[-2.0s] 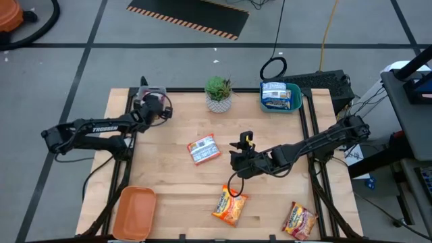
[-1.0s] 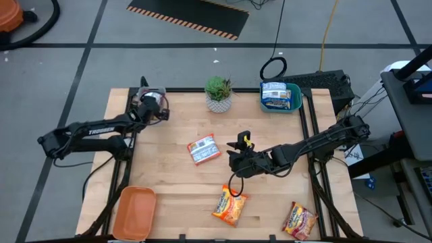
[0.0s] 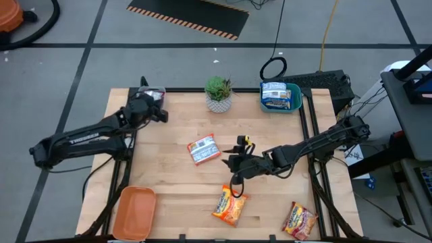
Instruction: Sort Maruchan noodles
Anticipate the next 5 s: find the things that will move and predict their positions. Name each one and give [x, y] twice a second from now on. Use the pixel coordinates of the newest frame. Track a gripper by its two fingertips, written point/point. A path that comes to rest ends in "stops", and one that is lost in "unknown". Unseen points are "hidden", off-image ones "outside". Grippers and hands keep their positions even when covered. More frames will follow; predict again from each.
orange and white noodle packet: [204, 149] [204, 149] [204, 149] [203, 149] [203, 149] [203, 149] [203, 147] [208, 146] [215, 144] [219, 141] [222, 136]
robot's left gripper: [162, 101]/[163, 101] [173, 118]/[174, 119] [174, 141]/[175, 143] [175, 144]/[175, 146] [175, 144]/[175, 146] [174, 146]/[175, 148] [175, 147]/[175, 149] [184, 160]/[184, 164] [193, 158]/[191, 173] [203, 159]/[205, 174] [202, 151]/[205, 163]
robot's right gripper: [222, 158]/[223, 151] [217, 162]/[219, 156] [220, 167]/[222, 160] [219, 160]/[222, 150] [218, 156]/[220, 147] [218, 152]/[219, 149] [217, 148]/[217, 148] [222, 142]/[223, 142] [230, 145]/[230, 145] [231, 141]/[231, 141] [239, 136]/[240, 136]

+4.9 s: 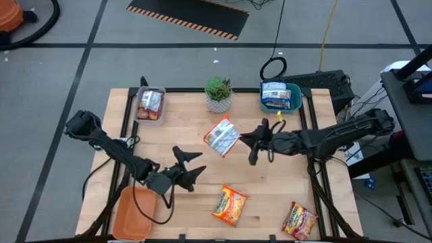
orange and white noodle packet: [222, 136] [223, 135] [219, 138] [213, 143] [213, 144] stops
robot's left gripper: [203, 153]/[206, 166] [201, 147]/[204, 156] [206, 144]/[208, 152] [206, 143]/[208, 151] [207, 143]/[209, 151] [211, 148]/[212, 154] [211, 149]/[212, 154] [214, 153]/[216, 158] stops
robot's right gripper: [237, 137]/[238, 136] [239, 136]/[239, 136] [232, 139]/[233, 139] [227, 142]/[227, 142] [227, 142]/[228, 141] [227, 149]/[227, 148] [228, 150]/[229, 149] [227, 148]/[227, 148] [227, 145]/[227, 145] stops

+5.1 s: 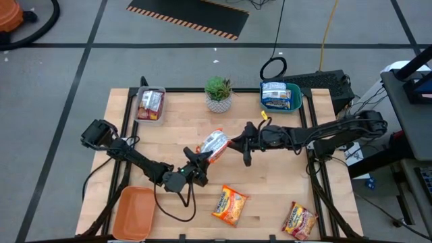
orange and white noodle packet: [213, 146] [208, 152] [201, 162] [196, 167] [184, 175] [157, 190] [140, 197] [136, 200] stops
robot's left gripper: [213, 153]/[214, 156] [208, 157]/[209, 161] [193, 166]/[195, 171] [189, 169]/[191, 175] [184, 173]/[183, 179] [159, 188]/[158, 194] [140, 191]/[138, 196] [133, 201]/[131, 206] [136, 203]/[134, 208] [141, 201]/[140, 206] [140, 198]/[139, 205]
robot's right gripper: [227, 145]/[227, 143] [231, 149]/[232, 142] [247, 157]/[245, 149] [253, 160]/[251, 151] [254, 164]/[252, 155] stops

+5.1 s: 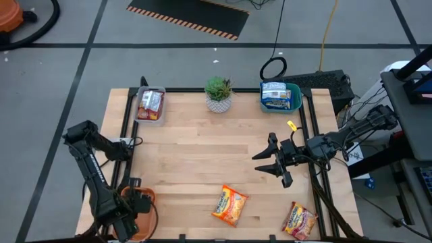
robot's left gripper: [139, 197]/[138, 206] [139, 184]/[137, 195] [141, 178]/[140, 189] [165, 160]/[165, 170] [197, 163]/[198, 174] [204, 161]/[204, 172] [206, 159]/[206, 170] [210, 150]/[211, 161] [221, 152]/[219, 163] [226, 144]/[224, 156] [226, 146]/[225, 157]
robot's right gripper: [255, 167]/[252, 158] [255, 167]/[252, 158] [255, 167]/[252, 158] [253, 163]/[252, 154] [250, 164]/[249, 156] [246, 172]/[245, 164] [241, 176]/[241, 169] [238, 181]/[239, 175] [244, 197]/[244, 189] [247, 201]/[247, 193] [251, 203]/[250, 195]

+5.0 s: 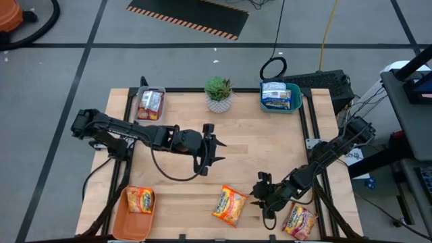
orange noodle packet: [230, 205] [230, 205] [228, 206] [226, 206] [225, 203] [224, 191] [225, 179] [225, 171] [223, 164] [223, 161] [224, 159]
robot's left gripper: [226, 146]/[225, 157] [226, 147]/[224, 159] [219, 149]/[217, 160] [218, 149]/[216, 160] [209, 151]/[208, 161] [206, 154]/[208, 164] [217, 154]/[219, 164] [219, 150]/[222, 160] [218, 152]/[221, 162] [215, 148]/[219, 158] [215, 147]/[219, 160]
robot's right gripper: [251, 203]/[250, 195] [250, 200]/[249, 193] [243, 203]/[242, 196] [241, 197]/[240, 196] [237, 191]/[237, 191] [230, 176]/[230, 176] [229, 166]/[229, 166] [229, 156]/[229, 156] [229, 152]/[229, 152] [230, 145]/[230, 145] [230, 144]/[230, 144]

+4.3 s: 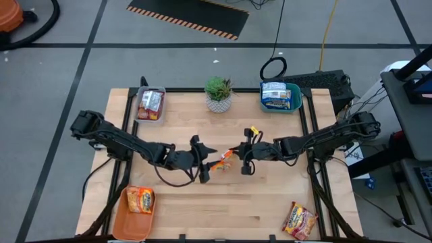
orange noodle packet: [223, 161] [224, 160] [224, 158] [225, 156] [224, 156] [224, 162] [217, 178] [195, 205] [174, 213] [154, 208] [138, 212]
robot's left gripper: [218, 151]/[220, 161] [215, 149]/[218, 159] [219, 148]/[223, 164] [222, 147]/[226, 159] [224, 152]/[225, 158] [225, 159]/[225, 164] [217, 171]/[216, 178] [193, 204]/[191, 211] [173, 205]/[170, 212] [155, 205]/[151, 212] [137, 206]/[134, 213]
robot's right gripper: [229, 149]/[229, 149] [230, 144]/[230, 144] [230, 144]/[230, 144] [231, 146]/[231, 146] [232, 146]/[232, 146] [235, 150]/[236, 146] [246, 152]/[247, 147] [249, 162]/[249, 157] [249, 163]/[249, 158] [249, 164]/[249, 159] [249, 169]/[249, 164]

